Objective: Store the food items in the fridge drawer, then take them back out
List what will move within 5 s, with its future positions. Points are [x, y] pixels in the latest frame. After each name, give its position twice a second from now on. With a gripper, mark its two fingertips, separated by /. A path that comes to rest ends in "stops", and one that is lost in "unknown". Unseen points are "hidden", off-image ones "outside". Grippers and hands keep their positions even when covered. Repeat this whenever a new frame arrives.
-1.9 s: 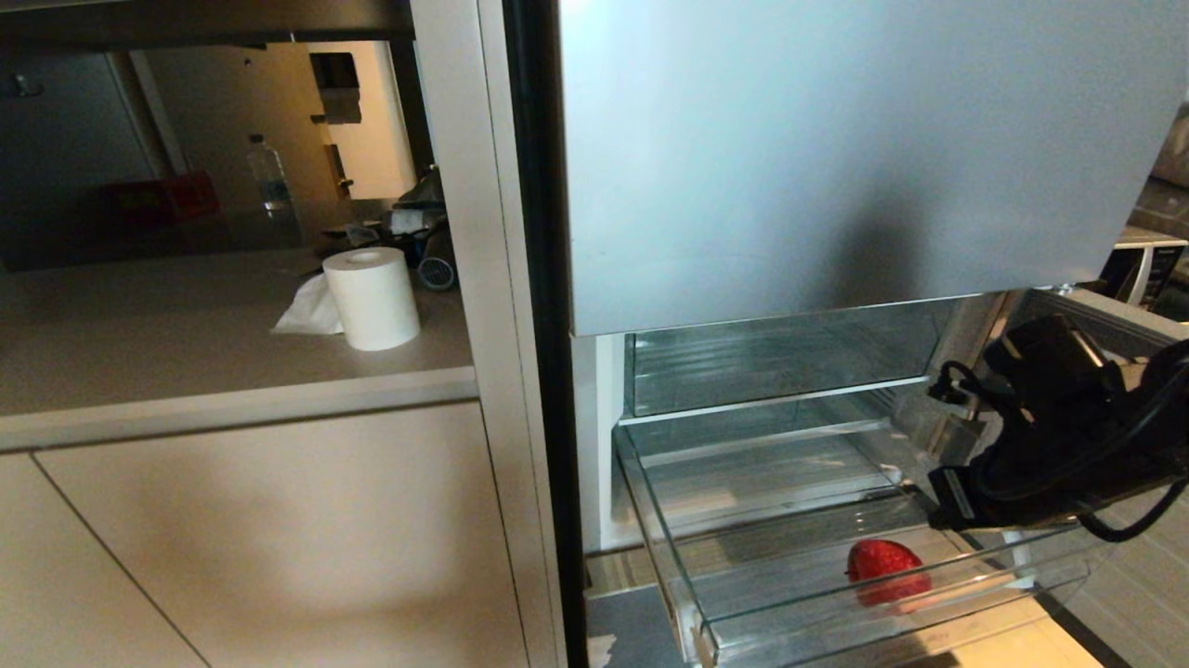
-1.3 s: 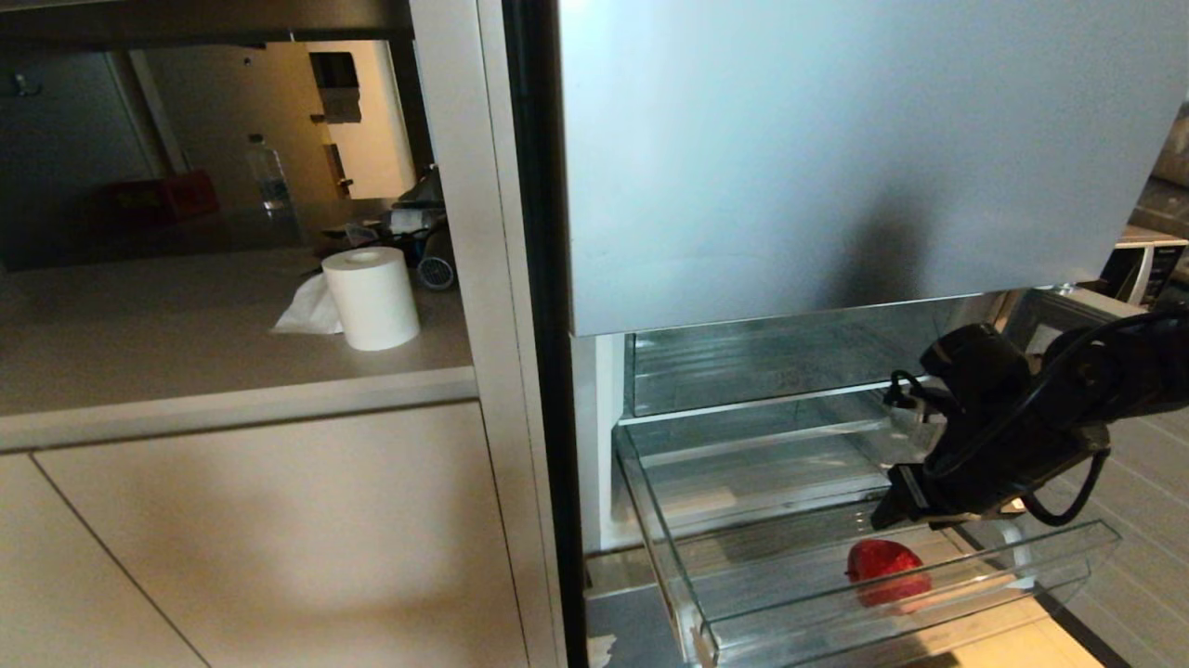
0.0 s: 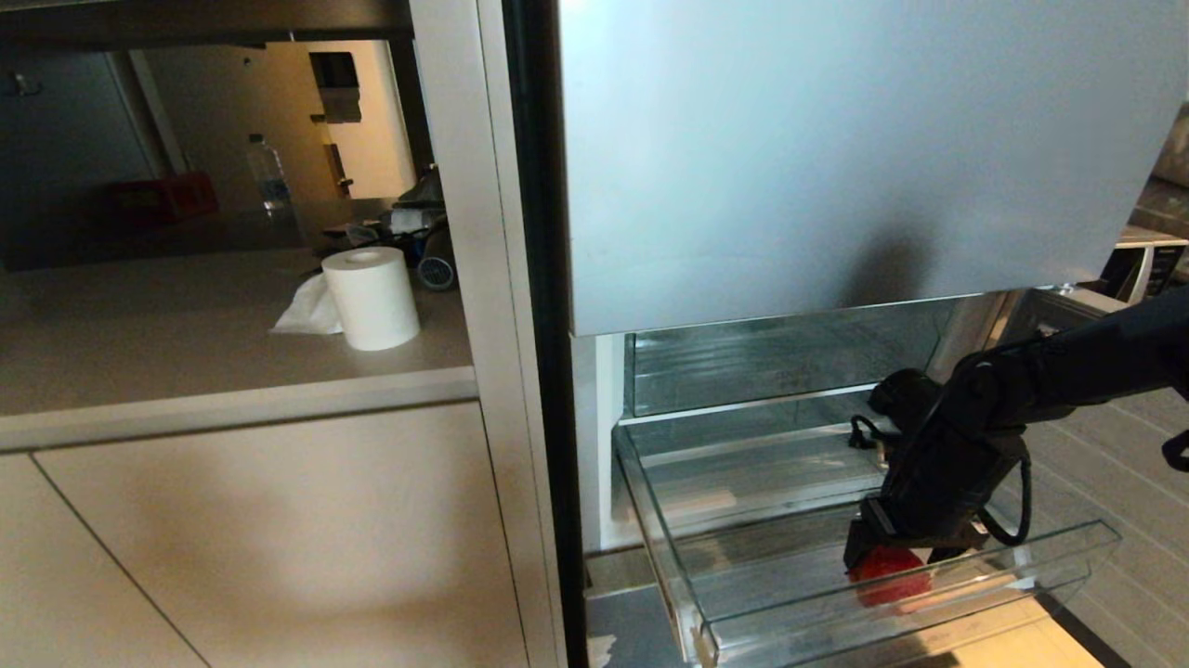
red apple: [888, 573] [896, 573] [873, 550] [863, 522] [902, 494] [955, 464] [1118, 484] hidden hidden hidden hidden
clear plastic fridge drawer: [832, 533] [832, 533] [832, 533] [832, 533] [832, 533] [832, 533] [832, 533] [832, 533] [832, 533] [832, 533] [779, 526]
silver fridge door: [1111, 473] [1111, 473] [1111, 473] [1111, 473] [1111, 473] [1111, 473] [1111, 473] [1111, 473] [1111, 473] [1111, 473] [1072, 469]
robot's right gripper: [843, 558]/[922, 556] [854, 569]/[921, 567] [842, 552]/[894, 551] [827, 514]/[876, 514] [858, 498]/[910, 499] [918, 458]/[975, 459] [1120, 490]/[1187, 487] outside outside outside outside

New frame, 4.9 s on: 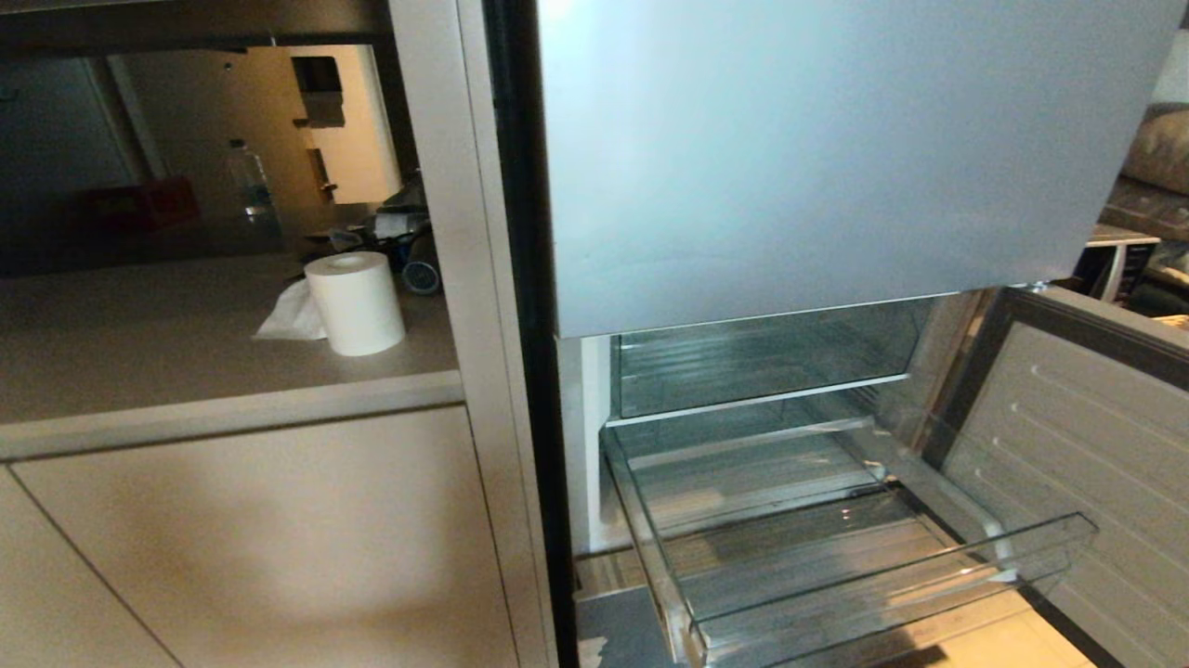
clear plastic fridge drawer: [819, 531] [671, 514] [533, 516] [524, 518] stops
silver fridge door: [1096, 471] [1005, 460] [888, 429] [879, 427] [869, 425] stops
robot's right gripper: outside outside outside outside outside outside outside outside outside [1151, 467]/outside [1137, 478]/[1182, 505]

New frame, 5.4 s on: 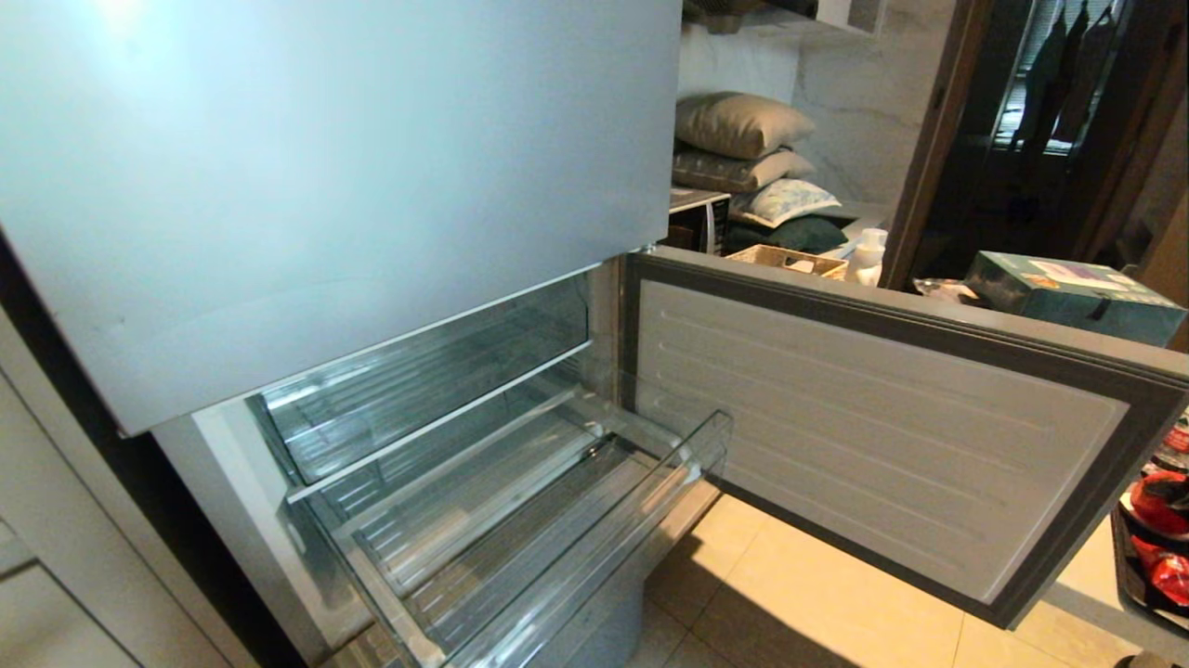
clear plastic fridge drawer: [515, 520] [515, 520] [515, 520] [515, 520] [515, 520] [515, 520] [515, 520] [515, 520] [551, 516] [660, 515] [732, 520]
silver fridge door: [869, 425] [869, 425] [869, 425] [869, 425] [869, 425] [869, 425] [869, 425] [869, 425] [908, 436] [999, 460] [1049, 471]
robot's right gripper: [1131, 478]/[1185, 511] [1145, 473]/outside outside outside outside [1123, 613]/[1126, 613] outside outside outside outside outside

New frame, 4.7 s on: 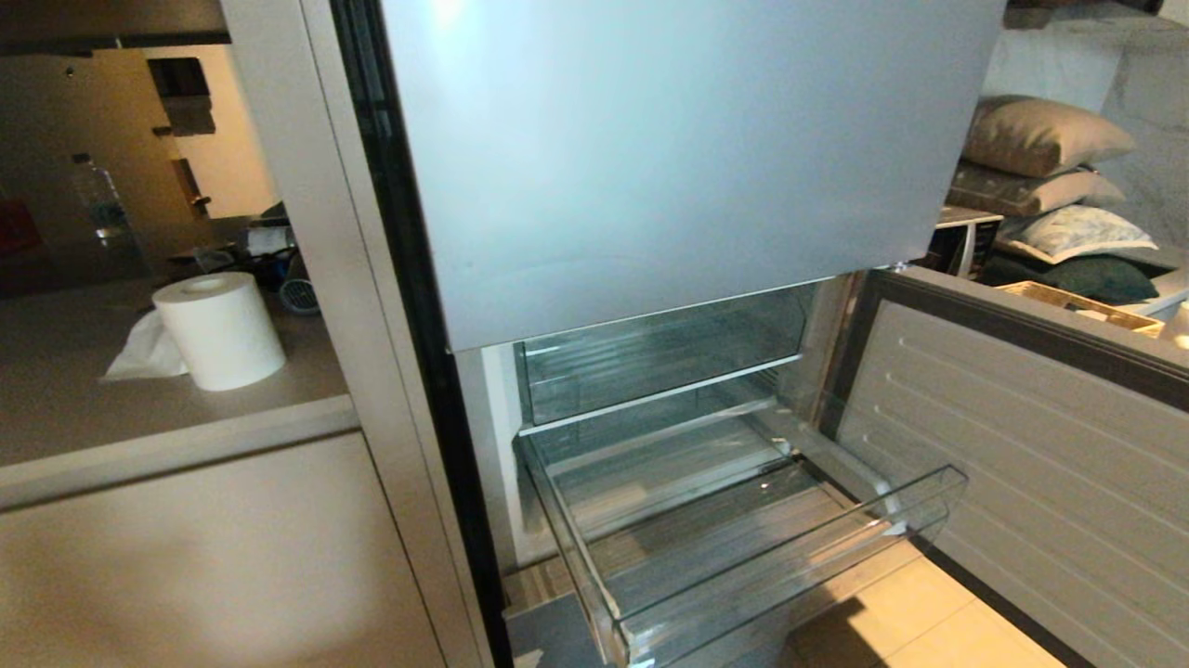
clear plastic fridge drawer: [721, 518] [742, 521] [743, 521] [741, 519] [715, 486] [698, 465] [681, 444] [674, 436] stops
robot's right gripper: outside outside outside [920, 608]/[922, 607] [824, 481]/[826, 481] [824, 478]/[826, 478] [970, 520]/[972, 520] outside outside outside outside

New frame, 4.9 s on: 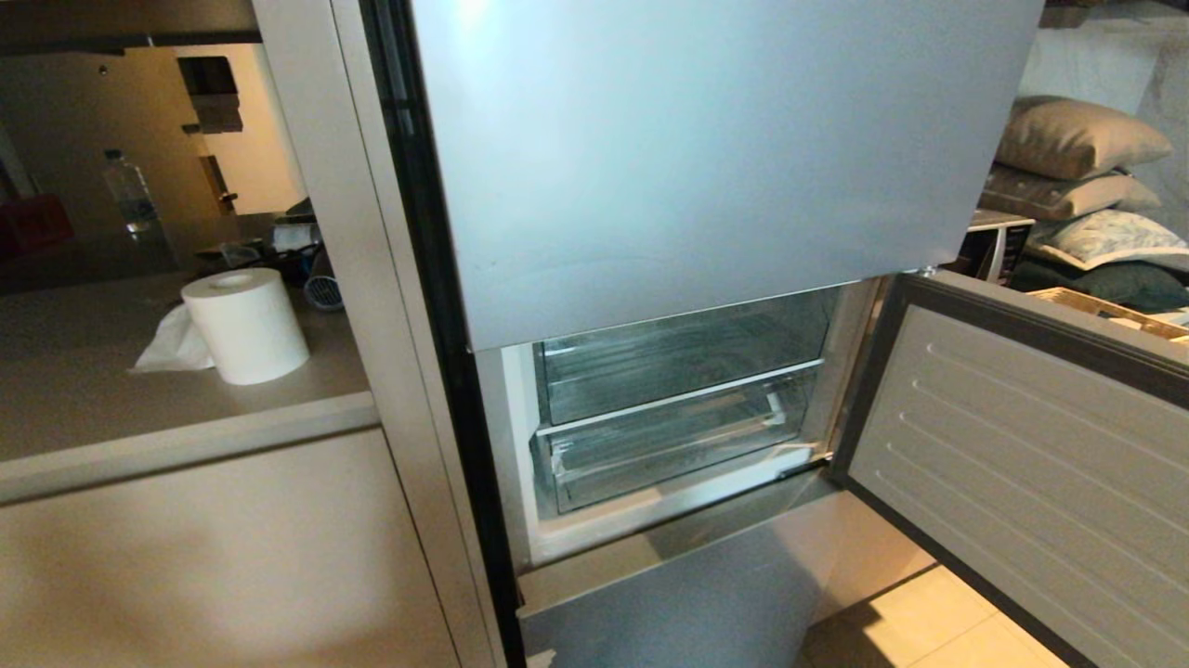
clear plastic fridge drawer: [674, 436] [674, 436] [671, 423] [667, 387] [665, 373] stops
silver fridge door: [1052, 481] [1052, 481] [1046, 473] [1027, 446] [1014, 430] stops

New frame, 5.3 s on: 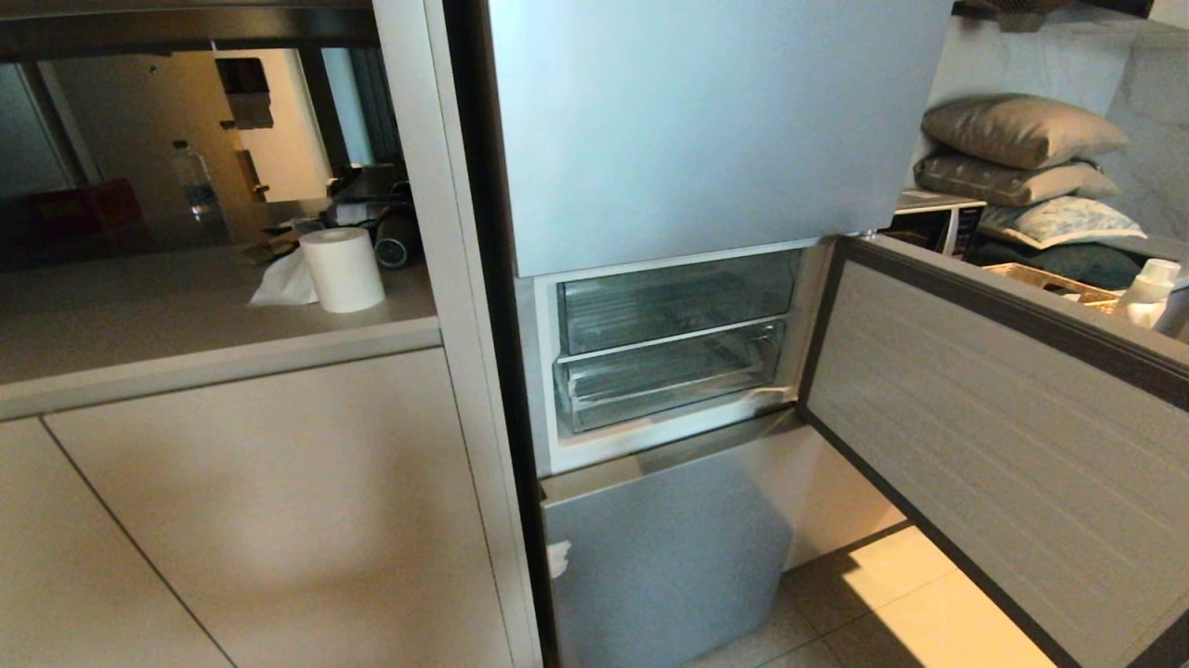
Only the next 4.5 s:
silver fridge door: [1011, 453] [995, 468] [975, 472] [955, 474] [871, 473] [743, 413] [691, 366] stops
robot's right gripper: outside outside outside [1112, 404]/[1113, 405] [937, 386]/[939, 387] [751, 357]/[753, 357] [640, 311]/[641, 312] [670, 321]/[672, 322] [1042, 366]/[1044, 366] outside

